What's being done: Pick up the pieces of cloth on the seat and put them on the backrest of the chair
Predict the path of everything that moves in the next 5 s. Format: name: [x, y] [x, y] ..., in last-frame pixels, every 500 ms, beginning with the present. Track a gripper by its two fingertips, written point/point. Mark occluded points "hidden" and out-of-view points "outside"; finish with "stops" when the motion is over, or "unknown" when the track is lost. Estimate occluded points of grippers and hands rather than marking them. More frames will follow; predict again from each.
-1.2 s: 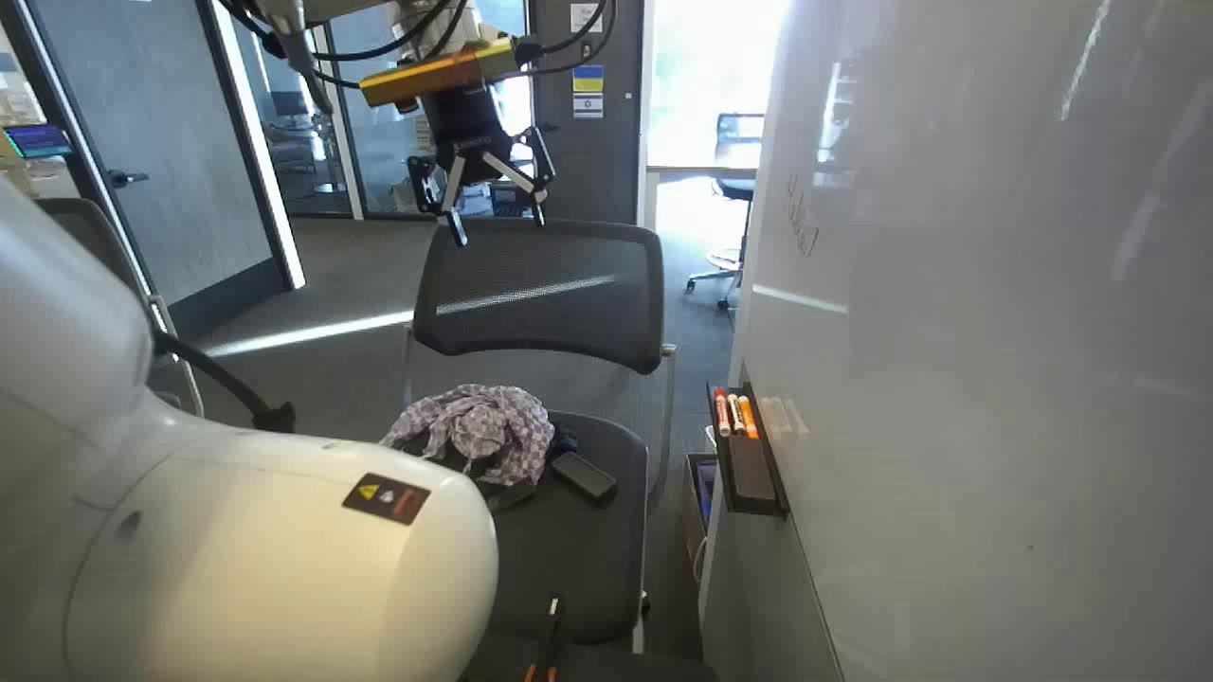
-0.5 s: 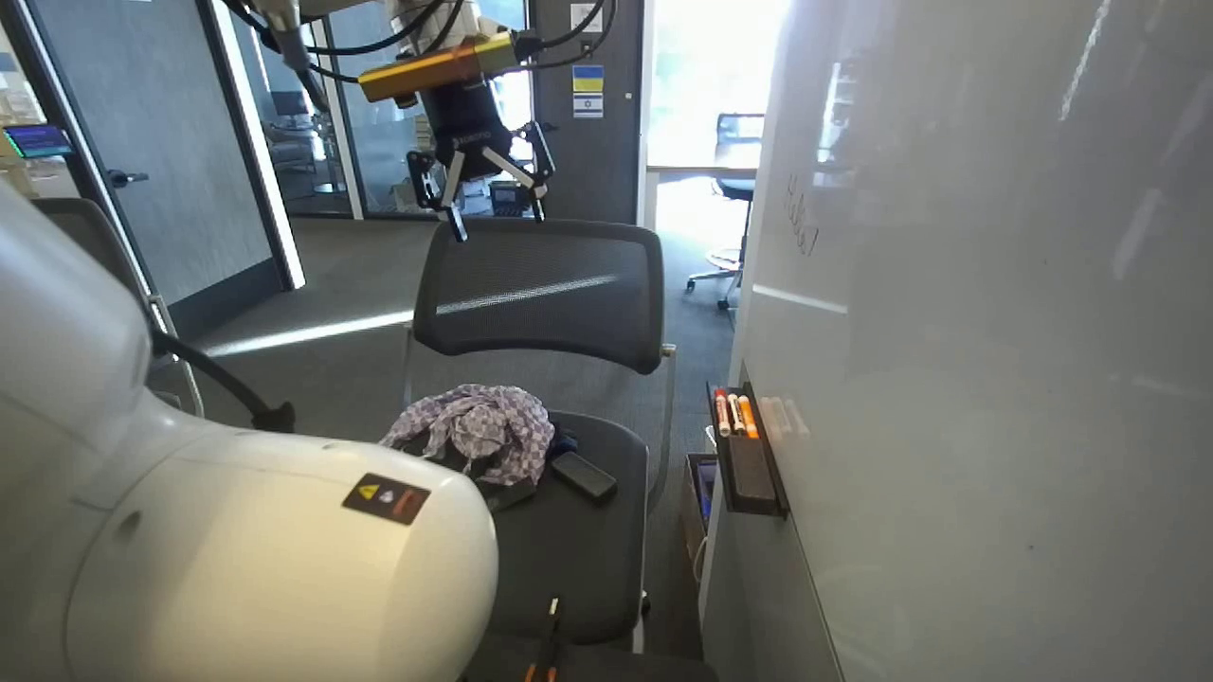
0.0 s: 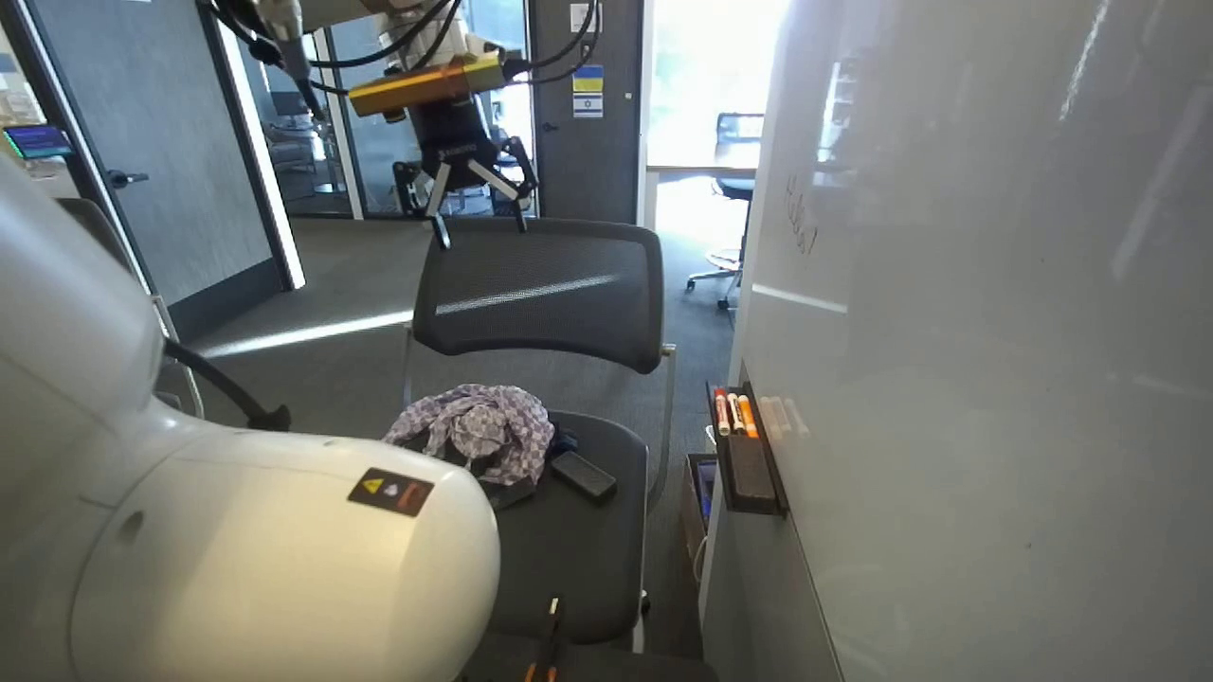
purple patterned cloth: [474, 432] [474, 432] [474, 432] [474, 432] [474, 432] [479, 434] [491, 434] [522, 379] [535, 282] [503, 228] [493, 230]
black cloth: [497, 468] [497, 468] [497, 468] [497, 468] [497, 468] [498, 470] [503, 462] [534, 399] [521, 287] [487, 222] [483, 219]
gripper: [524, 231]/[454, 249] [449, 282]/[387, 293] [453, 363]/[399, 370] [487, 419]/[439, 426] [500, 423]/[474, 427] [493, 429]/[490, 429] [499, 409]/[495, 409] [529, 307]/[526, 308] [525, 159]/[521, 161] [484, 46]/[481, 49] [468, 126]/[465, 128]

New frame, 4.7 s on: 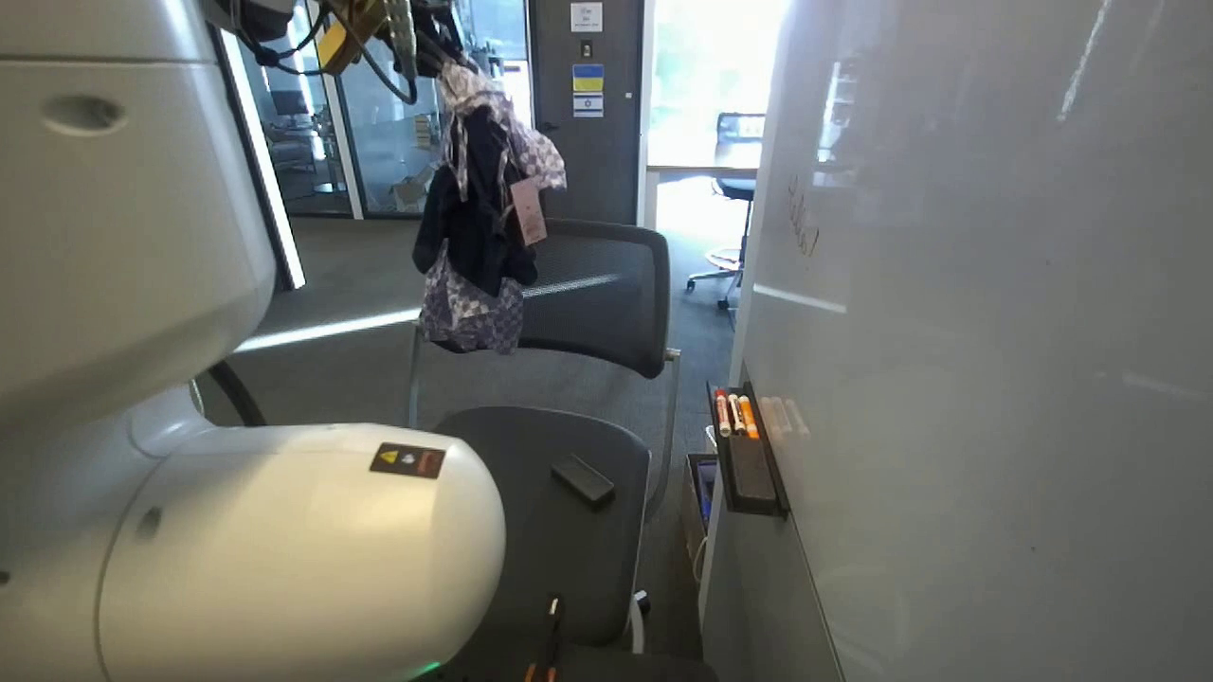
purple patterned cloth: [487, 218] [496, 236] [504, 254] [512, 271] [518, 273] [523, 273] [525, 264] [527, 256] [525, 257] [524, 273] [519, 288]
black cloth: [476, 208] [487, 224] [498, 239] [509, 253] [519, 248] [528, 242] [535, 227] [541, 213] [541, 212] [540, 226] [536, 221]
gripper: [476, 74]/[473, 77] [475, 125]/[472, 128] [500, 143]/[497, 146] [523, 147]/[521, 150] [540, 153]/[538, 156] [540, 155]/[539, 158] [537, 164]/[536, 167] [544, 119]/[543, 122] [536, 115]/[535, 119] [530, 110]/[521, 137] [530, 110]/[511, 148]

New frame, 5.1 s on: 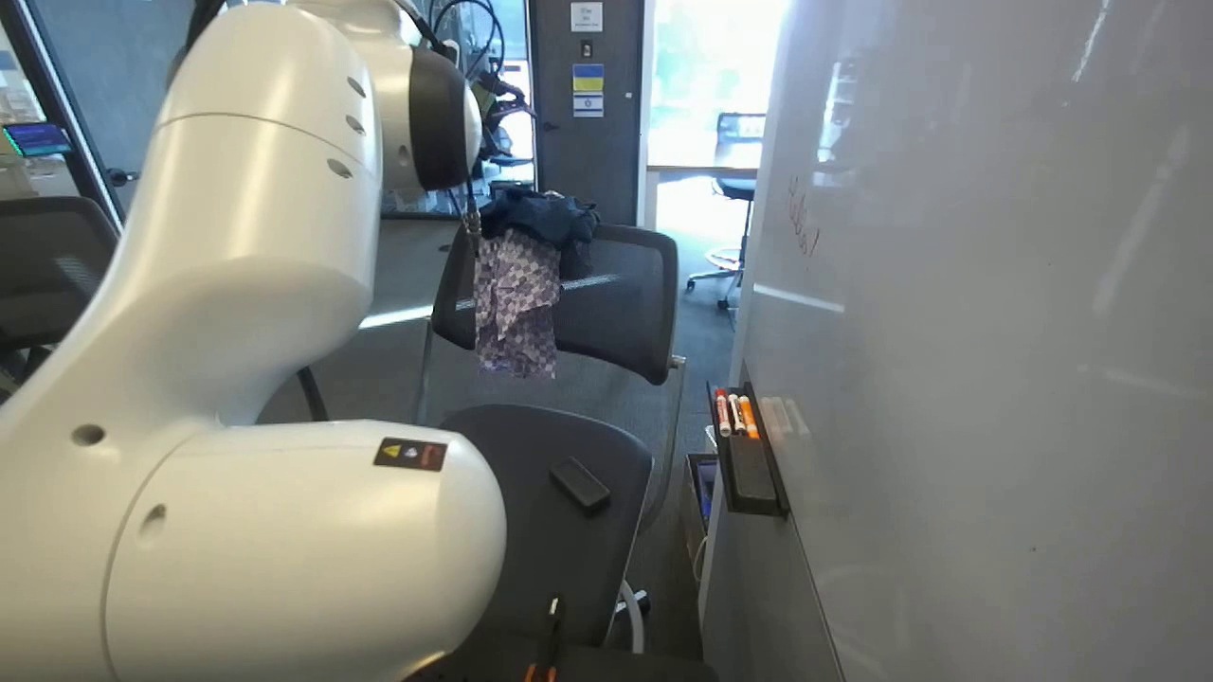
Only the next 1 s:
gripper: [534, 115]/[512, 152] [527, 110]/[492, 143] [504, 133]/[454, 156]

